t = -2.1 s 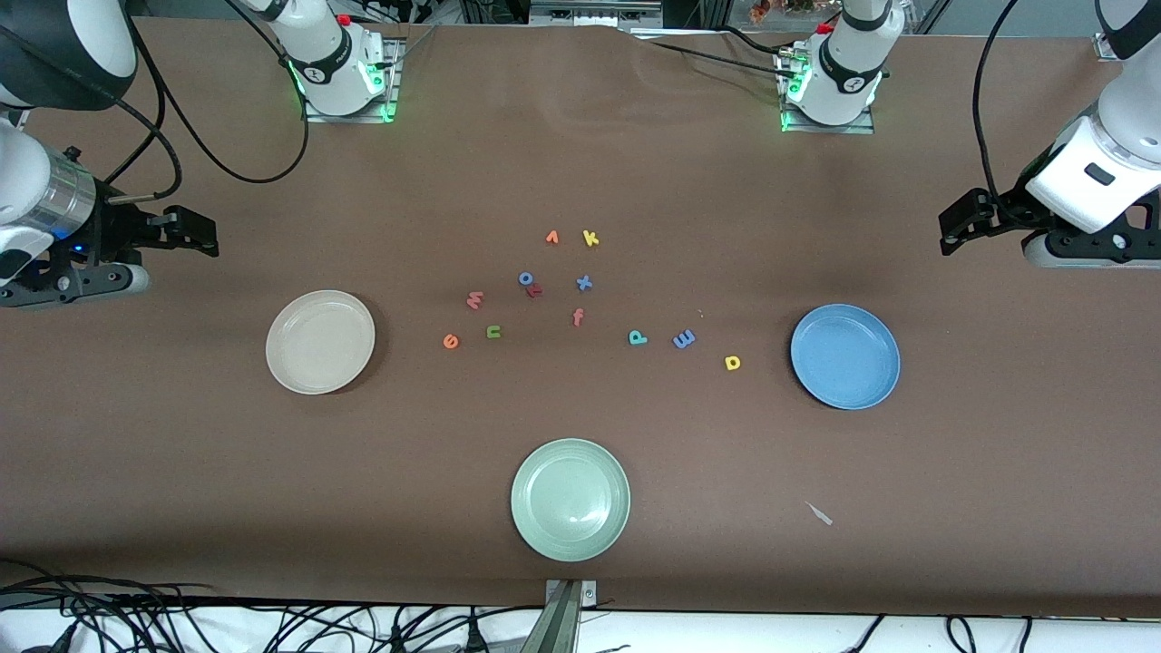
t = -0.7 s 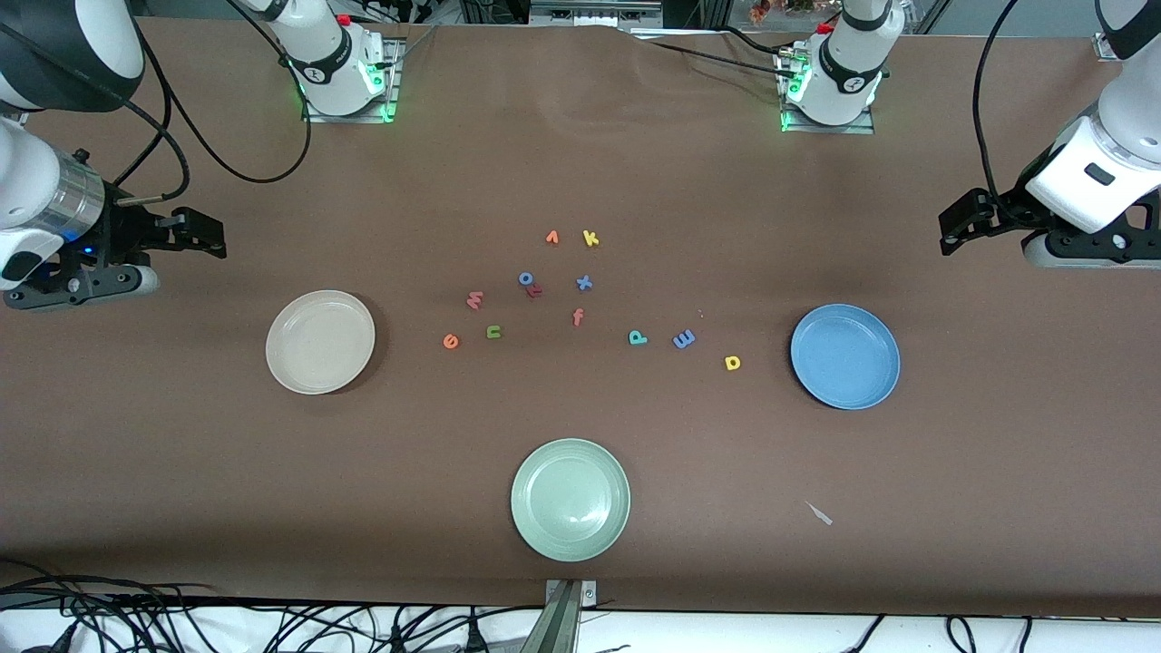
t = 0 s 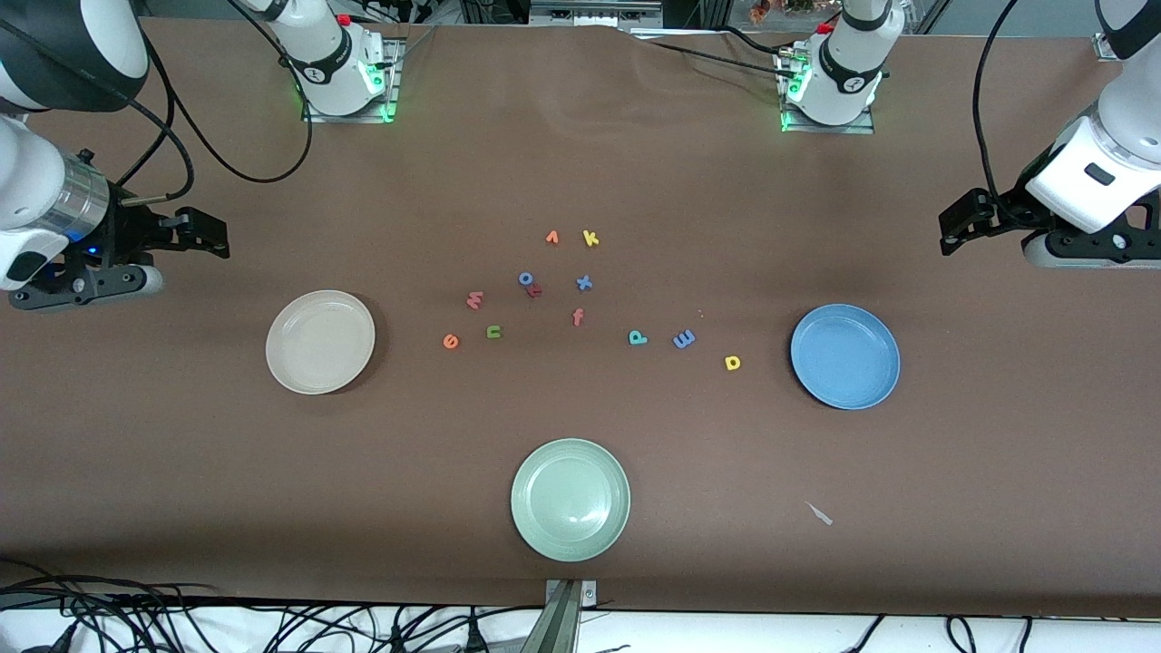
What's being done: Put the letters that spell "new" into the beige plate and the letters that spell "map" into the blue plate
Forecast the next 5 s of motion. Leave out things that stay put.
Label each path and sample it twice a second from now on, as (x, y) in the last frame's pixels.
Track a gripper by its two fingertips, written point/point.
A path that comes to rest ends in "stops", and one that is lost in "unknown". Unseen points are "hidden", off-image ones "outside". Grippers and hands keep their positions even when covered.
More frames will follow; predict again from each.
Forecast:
robot's left gripper: (945, 247)/(1019, 249) (945, 247)/(1019, 249) (940, 247)/(1013, 249) (889, 253)/(960, 259) (867, 251)/(936, 260) (814, 283)/(878, 295) (728, 304)/(785, 314) (677, 317)/(729, 326) (654, 319)/(701, 335) (671, 318)/(708, 350) (673, 321)/(700, 350)
robot's right gripper: (156, 264)/(225, 252) (156, 264)/(225, 252) (156, 264)/(225, 252) (158, 264)/(226, 252) (159, 264)/(227, 252) (164, 265)/(232, 253) (190, 273)/(256, 259) (302, 297)/(363, 291) (391, 300)/(446, 303) (435, 305)/(483, 317) (441, 303)/(485, 316)

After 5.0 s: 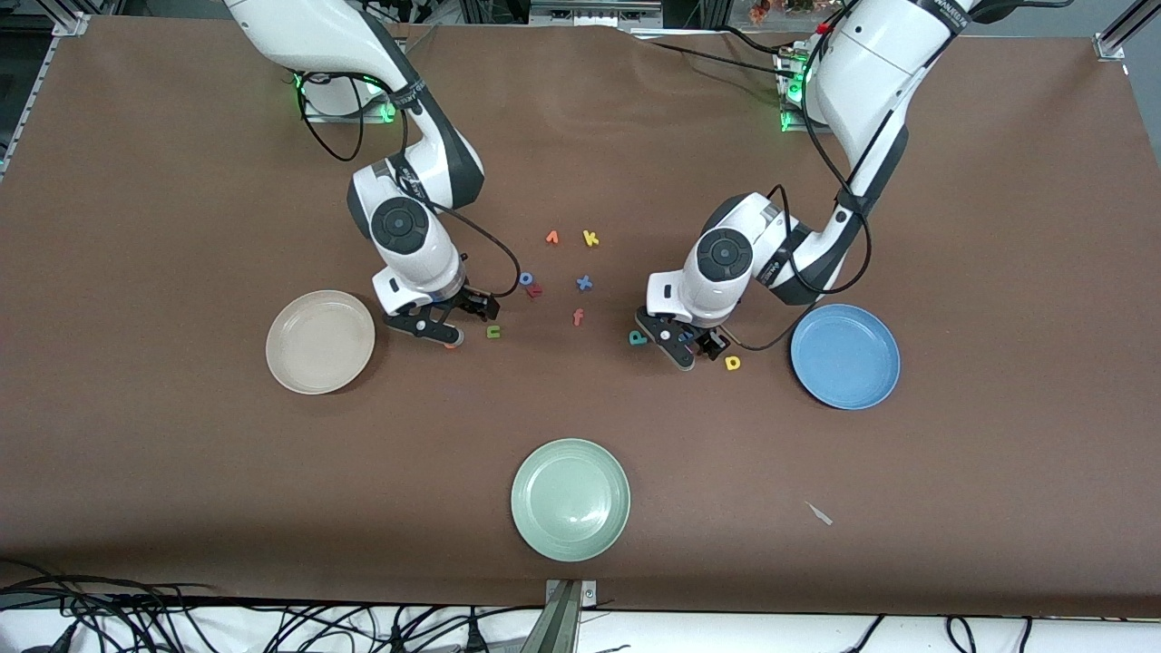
pink letter w: hidden (475, 299) (475, 299) (475, 299) (464, 303) (433, 307) (341, 300) (320, 300) (326, 312) hidden (326, 312)
blue letter m: (684, 339) (684, 339) hidden hidden hidden hidden (845, 354) hidden hidden (845, 354) (845, 354)
robot's left gripper: (673, 320)/(701, 350) (672, 328)/(693, 352) (679, 337)/(688, 347) (737, 351)/(746, 362) (822, 367)/(830, 379) (846, 350)/(855, 362) (848, 342)/(873, 374) (827, 332)/(869, 368) (765, 334)/(817, 350) (735, 353)/(784, 352) (716, 362)/(761, 354)
robot's right gripper: (439, 304)/(484, 316) (454, 291)/(497, 304) (451, 288)/(492, 300) (455, 291)/(490, 301) (465, 296)/(481, 300) (432, 305)/(445, 308) (330, 293)/(345, 292) (306, 289)/(320, 288) (303, 307)/(328, 304) (357, 321)/(389, 318) (428, 331)/(460, 331)

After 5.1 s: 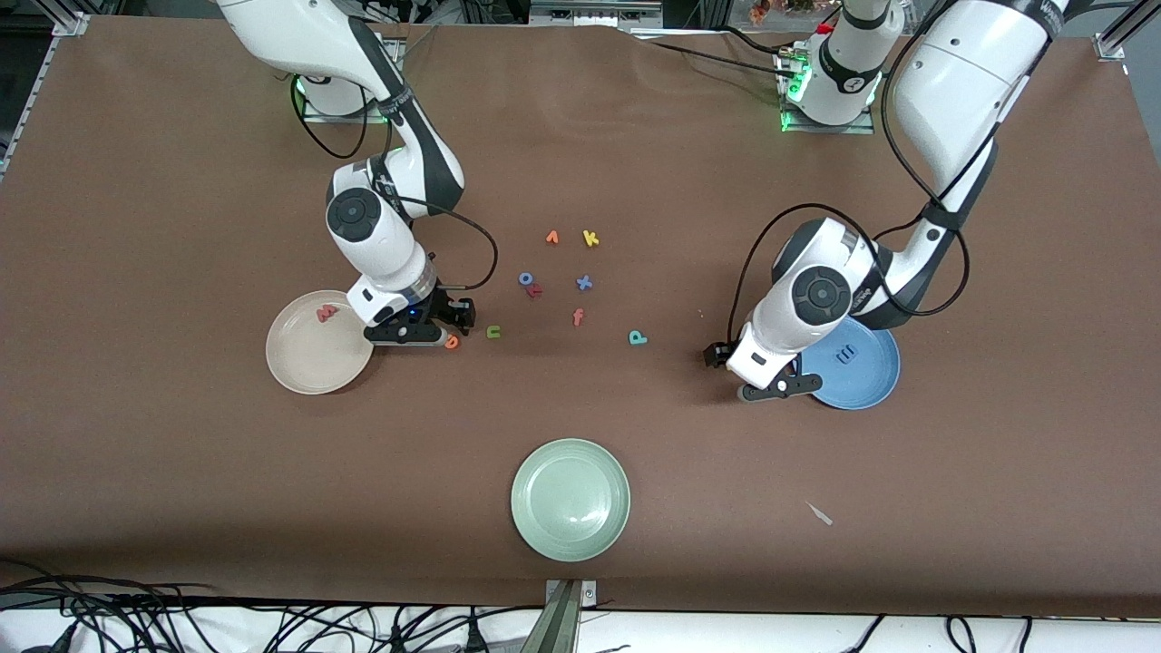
orange letter e: (450, 341) (450, 341) (449, 341) (445, 343) (408, 351) hidden hidden (290, 343) stops
robot's left gripper: (715, 362)/(759, 355) (712, 361)/(748, 356) (718, 361)/(736, 359) (726, 366)/(739, 364) (766, 364)/(781, 364) (842, 358)/(857, 360) (833, 340)/(847, 344) (807, 338)/(840, 348) (750, 341)/(801, 352) (665, 336)/(714, 335) (616, 339)/(663, 334)
robot's right gripper: (433, 331)/(464, 331) (433, 335)/(463, 336) (438, 340)/(460, 341) (439, 342)/(456, 343) (405, 349)/(419, 348) (327, 334)/(342, 332) (278, 335)/(295, 331) (291, 338)/(317, 331) (384, 339)/(412, 336) (468, 323)/(496, 323) (473, 328)/(500, 330)

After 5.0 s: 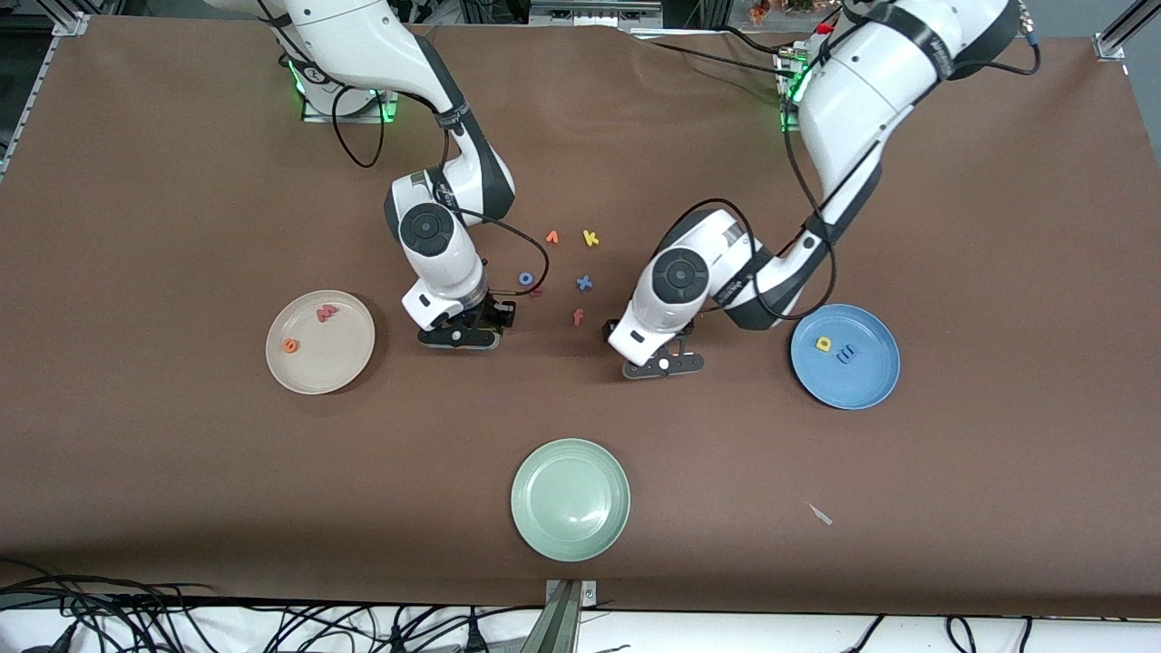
robot's left gripper: (618, 338)/(664, 334) (618, 340)/(657, 336) (627, 343)/(652, 342) (628, 343)/(650, 342) (631, 344)/(649, 342) (649, 347)/(667, 346) (742, 356)/(762, 359) (841, 356)/(861, 360) (840, 334)/(861, 339) (830, 331)/(879, 346) (846, 325)/(907, 343)
robot's right gripper: (473, 328)/(500, 329) (477, 331)/(504, 332) (482, 335)/(495, 336) (420, 346)/(433, 346) (319, 335)/(334, 331) (310, 329)/(334, 324) (314, 327)/(342, 322) (324, 316)/(357, 311) (303, 302)/(343, 296) (265, 295)/(312, 287) (211, 267)/(264, 256)

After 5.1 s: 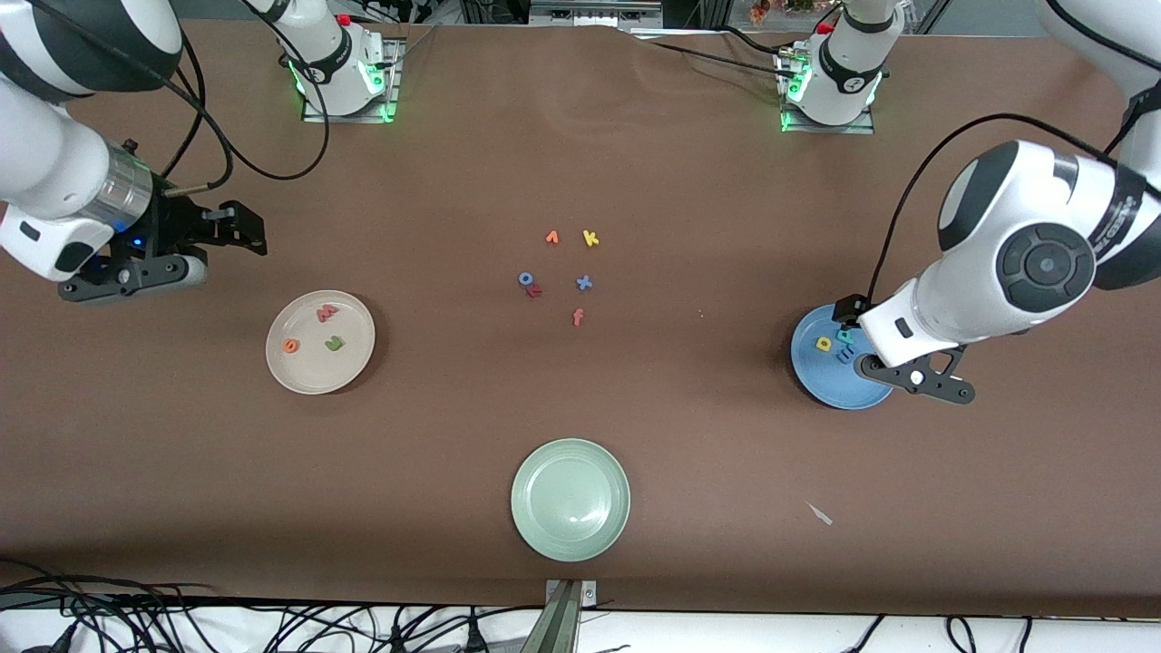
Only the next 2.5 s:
robot's left gripper: (847, 322)/(908, 340) (897, 303)/(965, 309) (910, 278)/(980, 283) (914, 271)/(983, 275) stops
robot's right gripper: (208, 259)/(262, 249) (182, 245)/(240, 235) (176, 246)/(240, 236) (164, 248)/(234, 238) (154, 249)/(226, 238) (147, 249)/(220, 238)

